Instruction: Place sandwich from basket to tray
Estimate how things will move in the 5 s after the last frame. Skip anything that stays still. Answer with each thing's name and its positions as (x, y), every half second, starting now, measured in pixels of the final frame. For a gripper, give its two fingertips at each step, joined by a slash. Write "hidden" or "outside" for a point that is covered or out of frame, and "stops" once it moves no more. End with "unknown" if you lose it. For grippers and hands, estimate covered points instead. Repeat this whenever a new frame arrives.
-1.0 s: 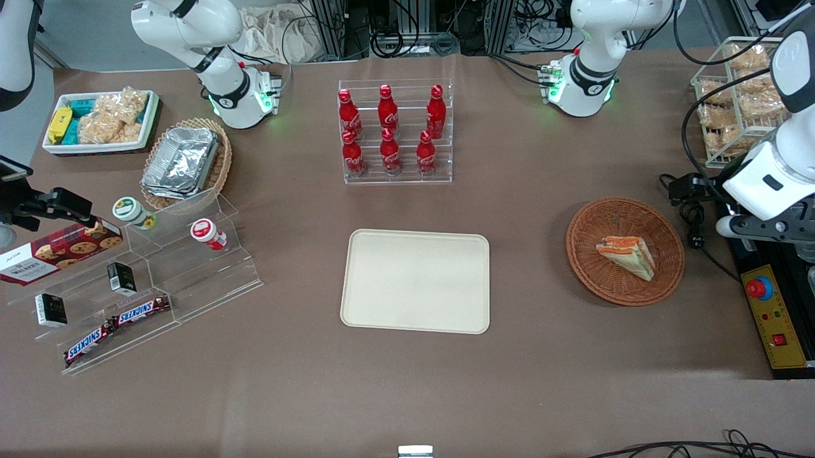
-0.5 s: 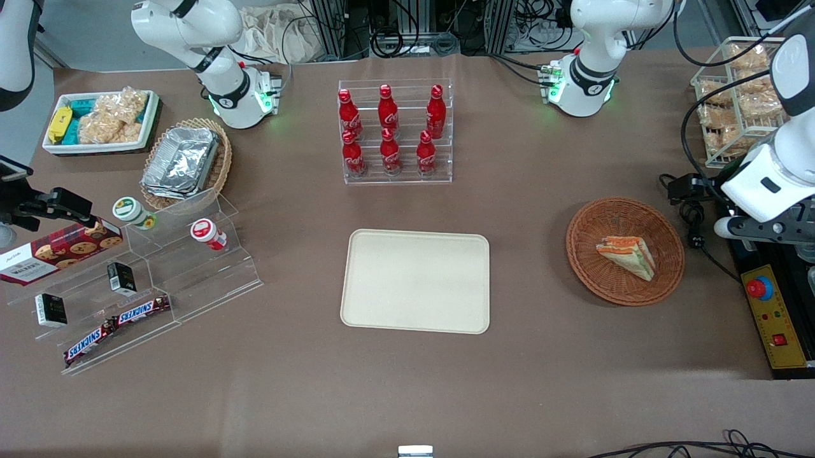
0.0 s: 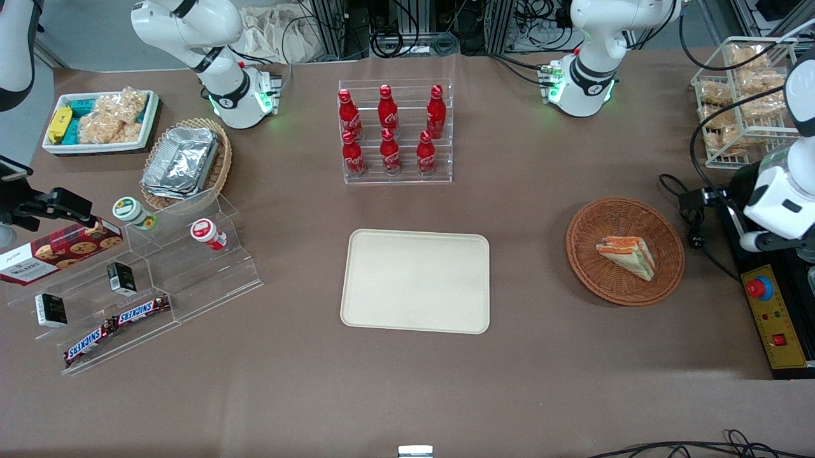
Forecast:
wrapped triangular sandwich: (628, 256) (628, 256) (628, 256) (628, 256) (628, 256) (628, 256) (629, 255) (640, 246) (549, 250) (461, 275) hidden
gripper: (682, 213)/(729, 204) (683, 246)/(711, 220) (660, 267)/(676, 236) (639, 276)/(651, 244) (633, 268)/(644, 238) (631, 268)/(643, 238) (633, 267)/(640, 251) (649, 257)/(655, 248) (549, 261)/(557, 256) (453, 290)/(460, 288) (461, 296)/(468, 296)

